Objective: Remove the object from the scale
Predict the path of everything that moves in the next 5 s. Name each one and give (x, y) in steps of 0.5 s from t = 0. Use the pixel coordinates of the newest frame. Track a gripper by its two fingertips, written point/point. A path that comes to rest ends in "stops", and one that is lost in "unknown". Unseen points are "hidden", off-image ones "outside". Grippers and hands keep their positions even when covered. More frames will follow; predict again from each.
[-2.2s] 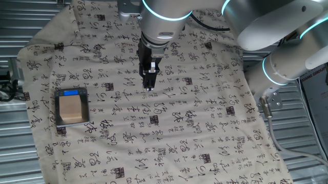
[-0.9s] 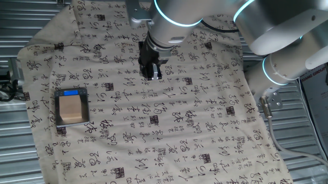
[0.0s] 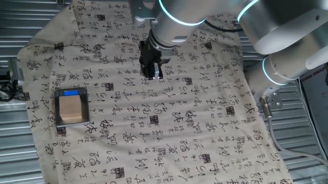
gripper: (144, 74)/(144, 74) (144, 74)/(144, 74) (144, 74)/(144, 74) (145, 74)/(145, 74) (144, 74)/(144, 74) (118, 79)/(118, 79) (88, 92)/(88, 92) (82, 93)/(82, 93) (80, 94)/(80, 93) (77, 97)/(77, 90) (75, 106)/(74, 84)

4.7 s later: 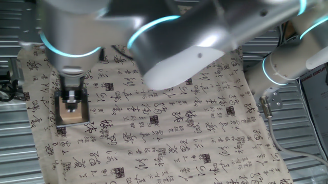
gripper: (72, 102)/(73, 89) (76, 107)/(76, 83) (75, 109)/(75, 85) (76, 114)/(75, 90) (76, 113)/(76, 89) (77, 113)/(77, 90) (77, 114)/(77, 91) stops

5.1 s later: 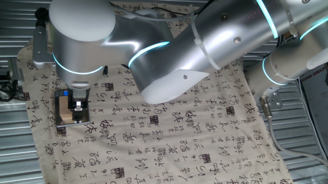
gripper: (78, 116)/(78, 93) (78, 116)/(78, 93) (78, 116)/(78, 93) (79, 116)/(77, 93) (79, 116)/(77, 93) (79, 116)/(77, 93) (78, 116)/(77, 93) (74, 117)/(73, 94) (73, 116)/(71, 93) stops

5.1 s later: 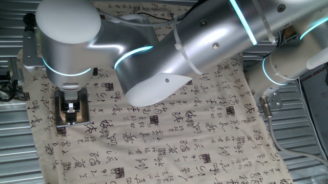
wooden block: (71, 107) (71, 107) (71, 107) (71, 107) (70, 107) (69, 106) (70, 105) (75, 103) (83, 101) (88, 100) (94, 99)
gripper: (72, 118)/(70, 95) (72, 118)/(71, 95) (71, 115)/(71, 99) (71, 115)/(71, 99) (71, 115)/(71, 98) (70, 113)/(70, 96) (70, 113)/(70, 96) (76, 109)/(75, 93) (83, 108)/(81, 91) (88, 106)/(87, 90) (94, 105)/(93, 89)

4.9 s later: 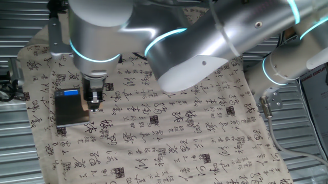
wooden block: (92, 99) (99, 98) (106, 98) (109, 97) (110, 97) (110, 97) (110, 98) (110, 98) (110, 98) (111, 99) (112, 101)
gripper: (93, 105)/(91, 89) (99, 104)/(97, 88) (106, 104)/(104, 88) (109, 103)/(107, 87) stops

